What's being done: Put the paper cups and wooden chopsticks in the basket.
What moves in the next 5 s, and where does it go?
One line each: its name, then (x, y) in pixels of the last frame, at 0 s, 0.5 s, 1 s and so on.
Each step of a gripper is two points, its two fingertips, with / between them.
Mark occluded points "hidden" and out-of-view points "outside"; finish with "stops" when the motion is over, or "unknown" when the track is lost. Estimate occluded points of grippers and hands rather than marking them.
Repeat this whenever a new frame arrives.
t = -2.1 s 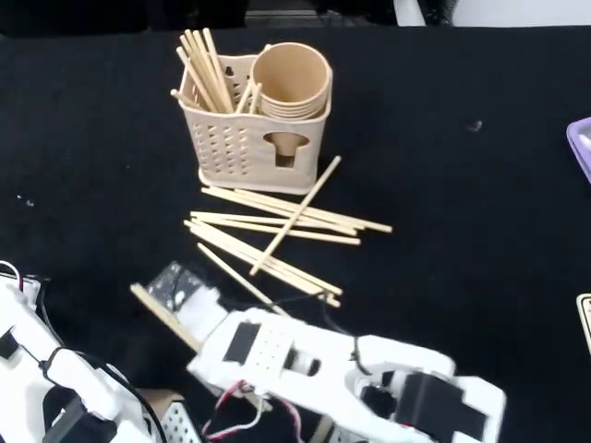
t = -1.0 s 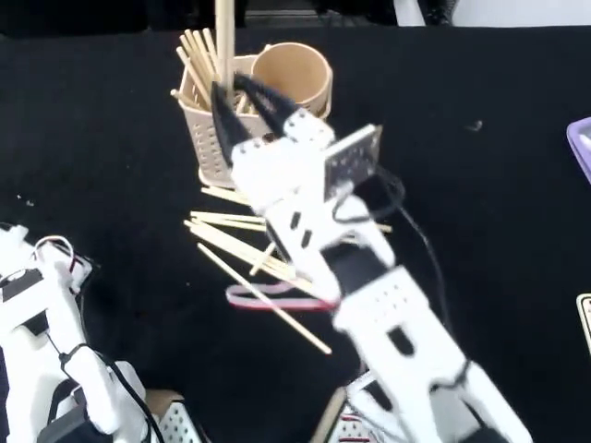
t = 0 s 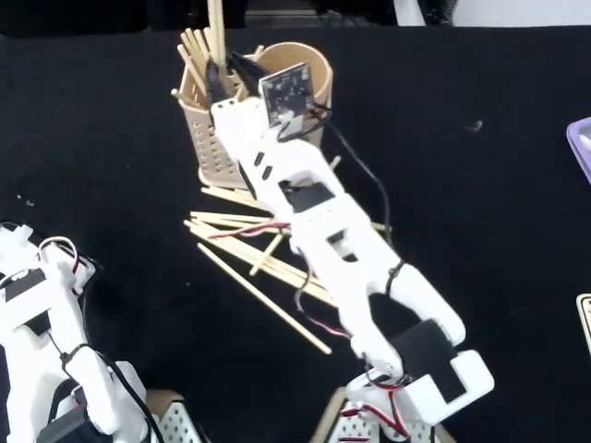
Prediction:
wooden chopstick: (218, 65) (233, 126) stops
wooden chopstick: (295, 216) (295, 216) (295, 216) (295, 216) (295, 216) (294, 218) (290, 224) (288, 226) (288, 227) (300, 235) (314, 246)
right gripper: (211, 61)/(229, 54) (233, 124)/(259, 111) (260, 254)/(283, 240) (274, 290)/(290, 269) (279, 293)/(288, 268) (273, 291)/(281, 268) (267, 285)/(276, 263) (273, 264)/(289, 246) (279, 246)/(298, 236) (291, 244)/(304, 240) (308, 251)/(320, 248)

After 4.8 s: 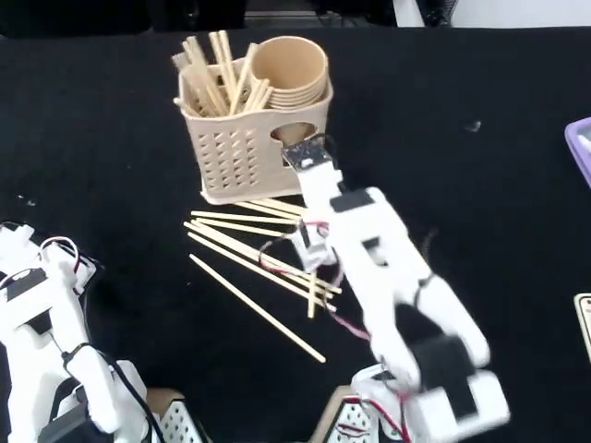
wooden chopstick: (316, 246) (311, 246) (300, 262) (288, 278) (277, 293) (270, 301) stops
left gripper: (83, 300)/(90, 293) (83, 300)/(90, 293) (83, 300)/(90, 293) (83, 300)/(90, 293) (78, 293)/(86, 286) (70, 239)/(88, 230) (95, 146)/(126, 132) (145, 103)/(176, 90) (171, 108)/(199, 98) (180, 106)/(202, 97) (182, 101)/(204, 92)
right gripper: (309, 247)/(321, 245) (306, 257)/(318, 253) (300, 274)/(311, 268) (295, 291)/(303, 283) (289, 296)/(299, 284) (313, 253)/(334, 237) (368, 202)/(399, 192) (385, 213)/(414, 207) (379, 224)/(406, 220) (364, 238)/(391, 233) (354, 248)/(380, 243)

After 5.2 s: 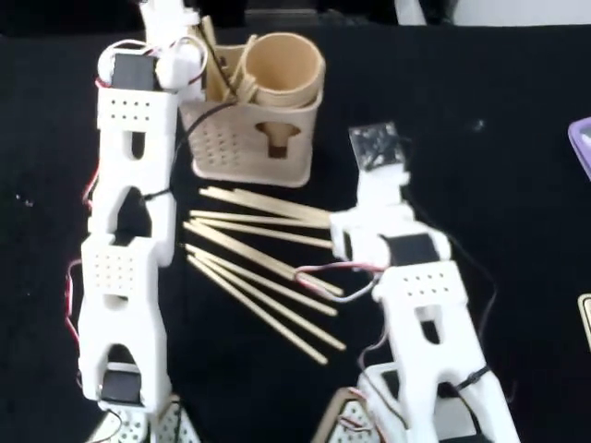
wooden chopstick: (270, 221) (270, 221) (270, 221) (270, 221) (270, 221) (270, 221) (270, 221) (270, 221) (270, 221) (266, 235) (266, 235)
wooden chopstick: (279, 211) (279, 211) (279, 211) (279, 211) (279, 211) (279, 211) (279, 211) (279, 211) (279, 211) (272, 230) (272, 229)
wooden chopstick: (287, 208) (287, 208) (287, 208) (287, 208) (287, 208) (287, 208) (287, 208) (287, 208) (287, 208) (282, 226) (282, 224)
wooden chopstick: (313, 210) (313, 210) (313, 210) (313, 210) (313, 210) (313, 210) (313, 210) (313, 210) (313, 211) (318, 246) (336, 241)
left gripper: (181, 100)/(203, 90) (179, 101)/(201, 91) (178, 101)/(200, 92) (147, 98)/(172, 87) (110, 95)/(137, 80) (90, 123)/(119, 107) (96, 199)/(124, 186) (103, 249)/(130, 237) (105, 252)/(132, 240) stops
right gripper: (353, 249)/(380, 244) (353, 249)/(380, 244) (353, 249)/(380, 244) (353, 250)/(380, 243) (353, 252)/(380, 242) (358, 257)/(383, 245) (370, 268)/(393, 253) (362, 257)/(383, 238) (360, 247)/(375, 223) (366, 275)/(373, 264) (362, 266)/(373, 247)

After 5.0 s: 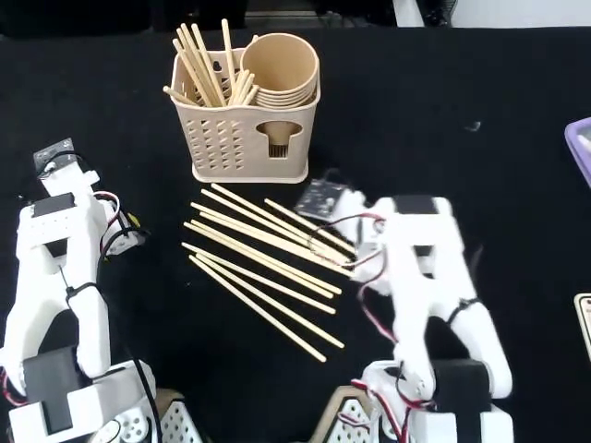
wooden chopstick: (276, 244) (276, 244) (311, 251) (338, 274) stops
wooden chopstick: (272, 229) (272, 229) (295, 231) (311, 238) stops
wooden chopstick: (282, 224) (282, 224) (298, 225) (319, 230) (319, 230) (321, 222) (342, 226) (364, 230) (372, 219) (328, 152) (285, 86)
wooden chopstick: (336, 241) (336, 241) (328, 245) (351, 256) (351, 256) (351, 248) (367, 249) (384, 250) (387, 237) (339, 169) (291, 101)
right gripper: (362, 266)/(373, 247) (314, 269)/(331, 246) (345, 266)/(354, 254) (388, 286)/(399, 270) (342, 268)/(356, 249) (340, 249)/(353, 234) (352, 245)/(364, 232) (365, 240)/(375, 230) (366, 222)/(376, 214) (319, 151)/(334, 142) (272, 79)/(293, 70)

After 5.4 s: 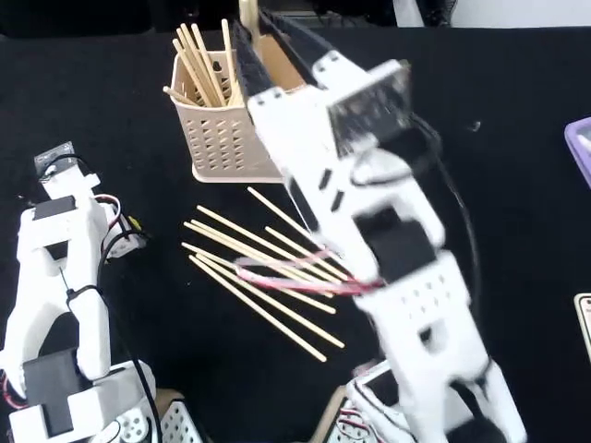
wooden chopstick: (338, 274) (338, 274) (338, 274) (338, 274) (338, 274) (340, 272) (349, 269) (395, 238) (327, 148) (246, 44) (212, 38)
wooden chopstick: (311, 238) (311, 238) (311, 238) (311, 238) (311, 238) (311, 238) (313, 244) (370, 212) (321, 107) (243, 23) (209, 16)
wooden chopstick: (250, 32) (243, 55) (235, 77) (227, 100) stops
wooden chopstick: (253, 46) (246, 69) (238, 92) (231, 114) (231, 116) (231, 116) (231, 116) (231, 116) (231, 116) hidden hidden
right gripper: (235, 22)/(260, 12) (233, 43)/(259, 33) (231, 64)/(259, 53) (229, 85)/(259, 74) (292, 243)/(315, 226) (314, 268)/(332, 247) (322, 261)/(332, 250) (381, 234)/(392, 225) (315, 132)/(334, 121) (233, 22)/(255, 19) (196, 4)/(216, 0)

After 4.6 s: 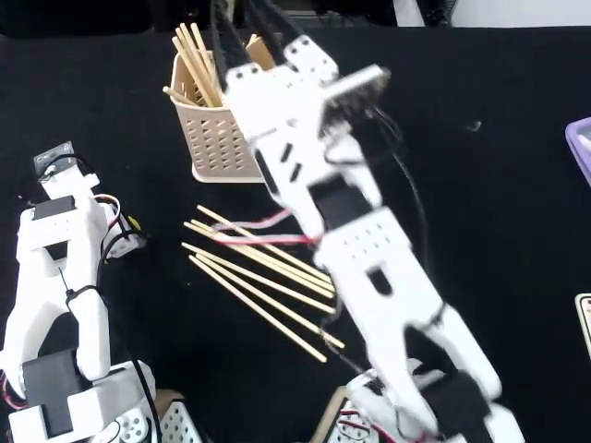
wooden chopstick: (259, 260) (259, 260) (259, 260) (259, 260) (259, 260) (261, 253) (258, 274) (311, 267) (305, 247) (235, 124) (200, 44)
wooden chopstick: (267, 257) (267, 257) (267, 257) (267, 257) (267, 257) (269, 251) (265, 271) (317, 265) (310, 246) (240, 124) (204, 43)
wooden chopstick: (269, 246) (269, 246) (269, 246) (269, 246) (269, 246) (269, 246) (267, 269) (320, 265) (313, 245) (260, 159) (292, 247)
wooden chopstick: (231, 23) (208, 42) (214, 100) (225, 122) (225, 122) (225, 122) (225, 122) (225, 122) (225, 122) (225, 122) hidden
wooden chopstick: (227, 7) (204, 18) (228, 65) (220, 102) stops
right gripper: (218, 0)/(240, 0) (191, 6)/(211, 0) (208, 54)/(242, 46) (248, 238)/(275, 221) (257, 271)/(275, 249) (259, 260)/(271, 242) (264, 281)/(270, 266) (314, 274)/(322, 260) (311, 257)/(320, 244) (231, 130)/(249, 119) (181, 30)/(202, 18)

